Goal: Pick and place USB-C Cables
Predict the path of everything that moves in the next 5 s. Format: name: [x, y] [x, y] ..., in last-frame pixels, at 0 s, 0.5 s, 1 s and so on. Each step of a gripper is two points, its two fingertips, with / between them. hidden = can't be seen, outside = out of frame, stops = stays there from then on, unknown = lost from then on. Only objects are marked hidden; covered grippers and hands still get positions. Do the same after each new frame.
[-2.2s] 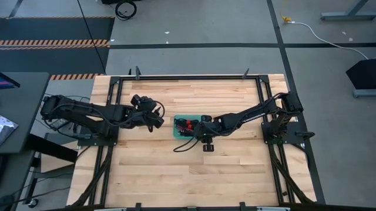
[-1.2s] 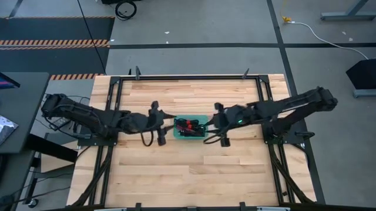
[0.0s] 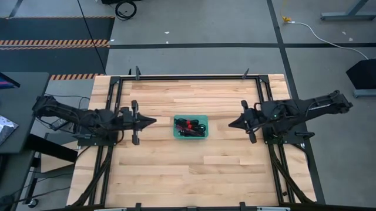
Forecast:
robot's left gripper: [157, 120]/[157, 120] [151, 121]/[151, 121] [150, 123]/[150, 123] [150, 123]/[150, 123] [150, 125]/[150, 125] [148, 122]/[148, 122] [147, 125]/[147, 125] [144, 125]/[144, 125] stops
robot's right gripper: [228, 126]/[228, 126] [234, 126]/[234, 126] [236, 128]/[236, 128] [235, 128]/[235, 128] [236, 128]/[236, 128] [235, 130]/[235, 130] [240, 128]/[240, 128] [239, 129]/[239, 128] [238, 129]/[238, 129] [235, 130]/[235, 130] [235, 128]/[235, 127]

